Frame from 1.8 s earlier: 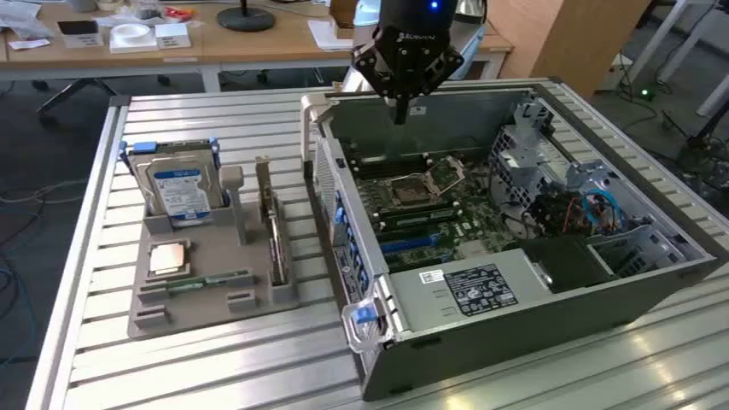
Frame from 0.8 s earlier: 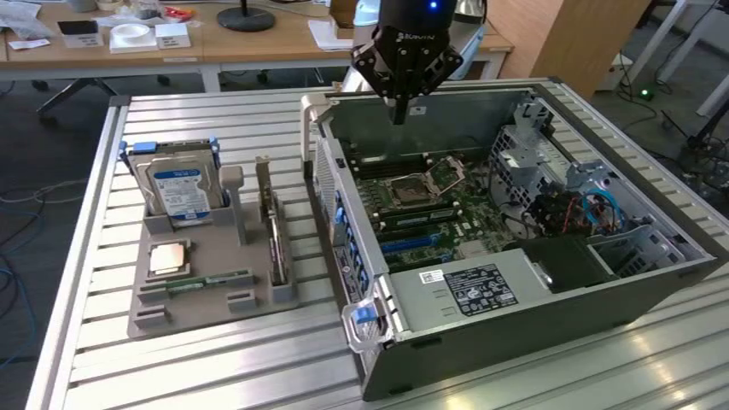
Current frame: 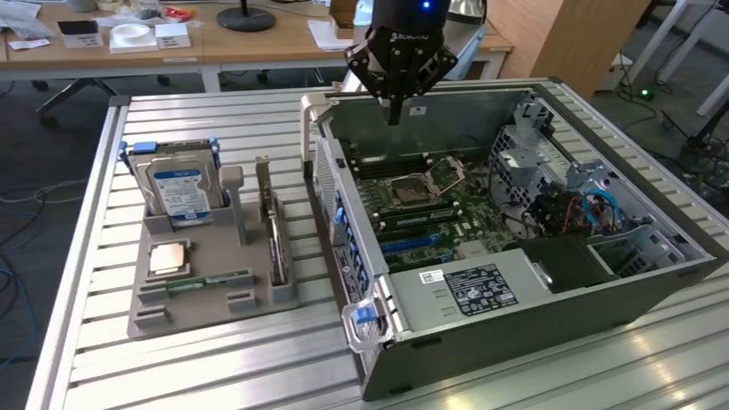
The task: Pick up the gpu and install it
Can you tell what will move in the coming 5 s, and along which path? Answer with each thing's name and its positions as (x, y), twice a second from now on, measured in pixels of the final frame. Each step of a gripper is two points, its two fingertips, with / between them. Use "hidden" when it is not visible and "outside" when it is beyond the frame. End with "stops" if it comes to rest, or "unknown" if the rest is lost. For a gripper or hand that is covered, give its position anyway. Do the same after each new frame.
gripper: (390, 122)/(390, 122) (387, 122)/(386, 122) (382, 122)/(382, 122) (377, 123)/(377, 123) (370, 123)/(370, 124) (363, 124)/(362, 124) (355, 125)/(355, 125) (348, 125)/(348, 125) (341, 126)/(341, 126) (334, 127)/(334, 127) (327, 127)/(327, 127)

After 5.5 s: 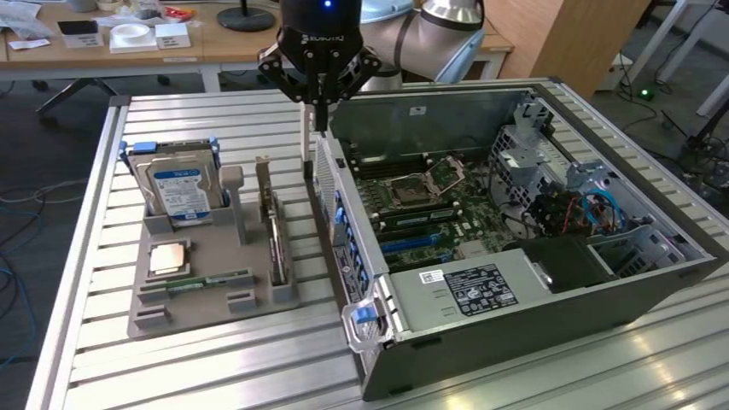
gripper: (321, 128)/(321, 128) (316, 128)/(316, 128) (314, 128)/(314, 128) (314, 128)/(314, 128) (313, 128)/(313, 128) (311, 129)/(310, 129) (305, 130)/(304, 130) (296, 131)/(296, 131) (288, 131)/(287, 132) (281, 132)/(281, 132) (274, 133)/(273, 133)

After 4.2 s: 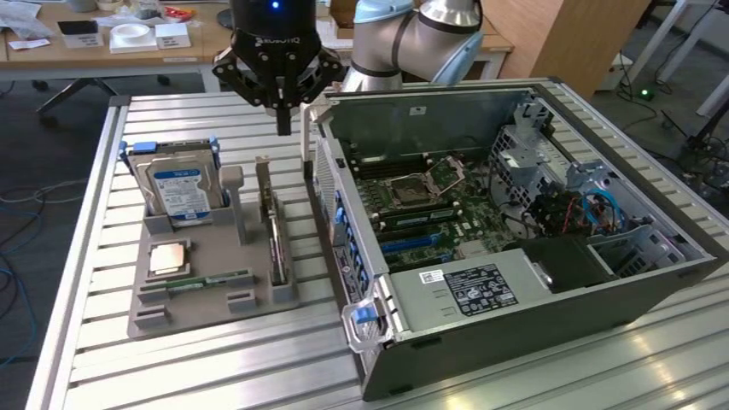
gripper: (285, 132)/(285, 132) (278, 132)/(277, 132) (272, 133)/(271, 133) (268, 133)/(267, 133) (264, 134)/(263, 134) (257, 135)/(257, 135) (254, 135)/(253, 135) (253, 135)/(253, 136) (254, 138)/(253, 138) (254, 142)/(254, 142) (254, 145)/(254, 145)

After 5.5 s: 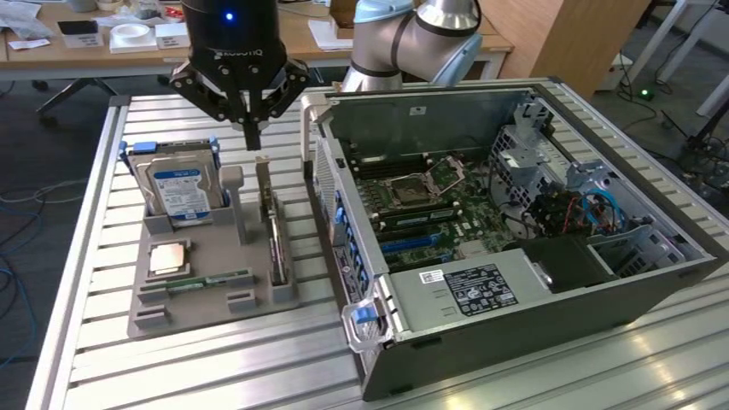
gripper: (255, 146)/(254, 146) (255, 146)/(254, 146) (255, 148)/(254, 148) (255, 151)/(255, 151) (256, 154)/(255, 154) (256, 157)/(255, 157) (256, 159)/(256, 159) (256, 160)/(256, 160) (256, 160)/(256, 160) (258, 159)/(255, 160) (269, 158)/(243, 160)

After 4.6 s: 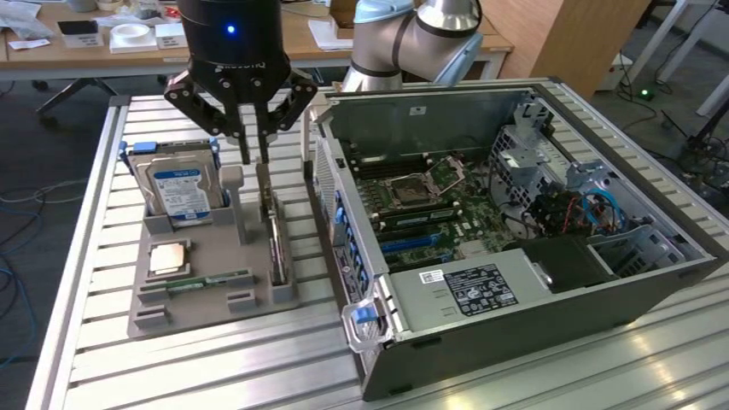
gripper: (261, 159)/(252, 160) (271, 158)/(241, 160) (276, 157)/(235, 160) (277, 159)/(235, 162) (277, 164)/(236, 167) (277, 166)/(237, 169) (277, 167)/(237, 170) (277, 168)/(237, 171) (277, 169)/(237, 172) stops

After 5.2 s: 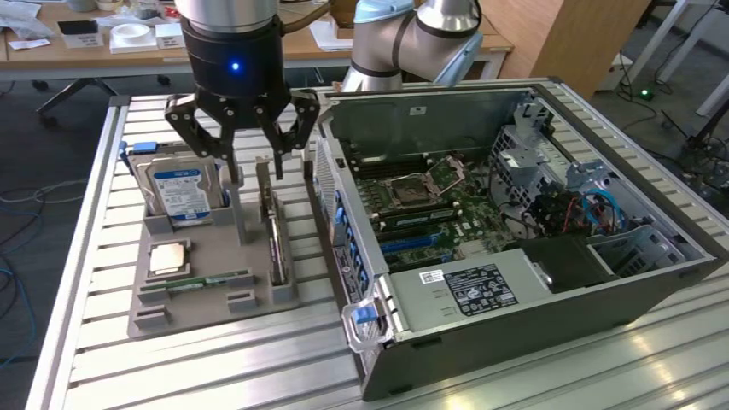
gripper: (278, 175)/(238, 179) (278, 178)/(238, 181) (278, 181)/(239, 185) (278, 182)/(239, 185) (278, 182)/(239, 185) (278, 184)/(239, 187) (278, 184)/(239, 188) (278, 186)/(240, 190) (278, 190)/(240, 193) stops

